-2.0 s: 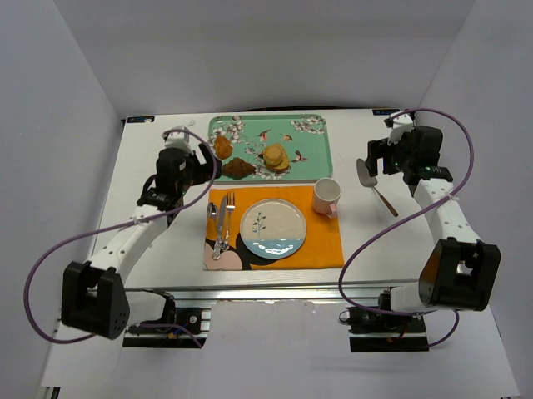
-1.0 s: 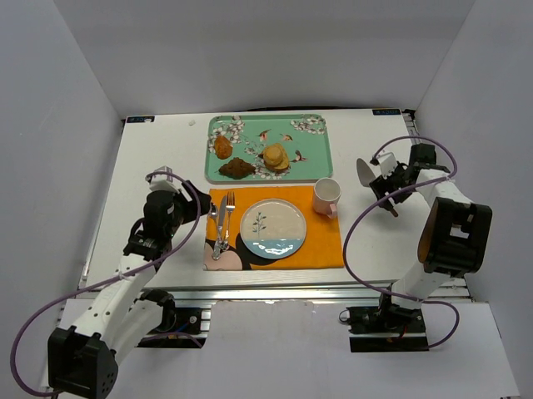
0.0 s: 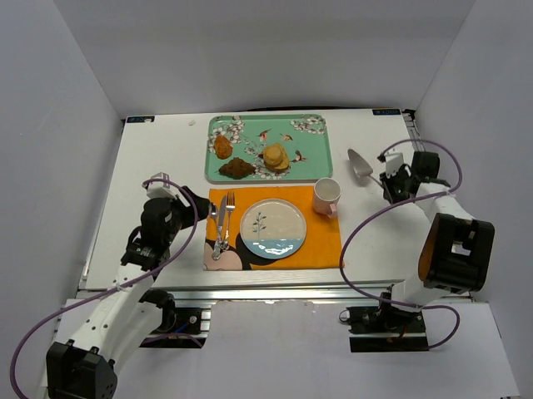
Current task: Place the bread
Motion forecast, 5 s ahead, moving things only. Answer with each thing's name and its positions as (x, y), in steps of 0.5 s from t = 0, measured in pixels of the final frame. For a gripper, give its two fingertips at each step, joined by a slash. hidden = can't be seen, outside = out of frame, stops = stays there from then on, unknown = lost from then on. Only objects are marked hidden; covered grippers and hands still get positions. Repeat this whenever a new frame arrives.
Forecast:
dark brown croissant: (237, 169) (237, 169) (237, 169) (237, 169) (237, 170) (235, 169) (227, 166) (216, 162) stops
metal spatula with wooden handle: (372, 175) (299, 151) (284, 164) (287, 171) (284, 172) (273, 171) (260, 170) (248, 167) (245, 173) stops
robot's right gripper: (385, 196)/(388, 194) (323, 141)/(324, 137) (311, 172)/(312, 169) (312, 174)/(313, 171) (310, 174)/(311, 171) (295, 176)/(296, 173) (282, 175)/(283, 172) (273, 172)/(274, 169) (271, 179)/(272, 176) stops

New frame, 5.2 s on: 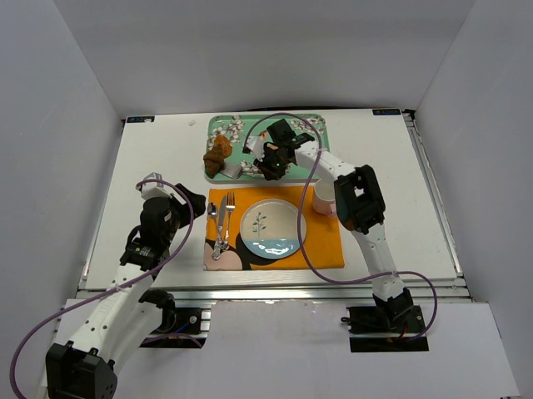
dark brown croissant: (214, 162) (214, 161) (215, 159) (216, 156) (216, 154) (217, 152) (219, 154) (228, 166) (242, 183) (261, 213) (263, 233)
metal spatula with wooden handle: (242, 172) (241, 172) (242, 171) (243, 170) (243, 169) (244, 167) (247, 169) (256, 181) (269, 199) (286, 229) (286, 250)
robot's right gripper: (267, 179)/(268, 176) (264, 181)/(266, 178) (265, 181)/(266, 178) (266, 180)/(267, 177) (265, 179)/(267, 176) (266, 178)/(268, 175) (270, 177)/(271, 174) (280, 189)/(281, 186) (294, 210)/(296, 207) (312, 236)/(314, 233) (318, 259)/(319, 255)

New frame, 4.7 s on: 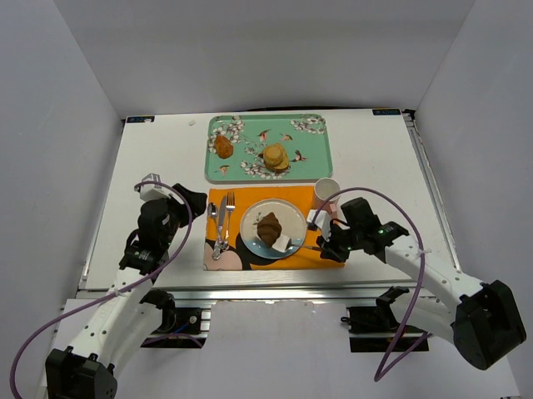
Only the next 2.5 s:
dark brown croissant: (269, 229) (258, 236) (263, 238) stops
metal spatula with wooden handle: (293, 245) (279, 255) (281, 261) (281, 257) (324, 150) (380, 176)
robot's left gripper: (188, 203)/(205, 194) (189, 204)/(205, 195) (188, 205)/(204, 195) (189, 204)/(205, 195) (199, 199)/(204, 196) (204, 205)/(220, 197)
robot's right gripper: (321, 255)/(322, 251) (311, 262)/(311, 259) (313, 268)/(312, 265) (318, 261)/(318, 257) (345, 174)/(348, 171) (387, 197)/(391, 196)

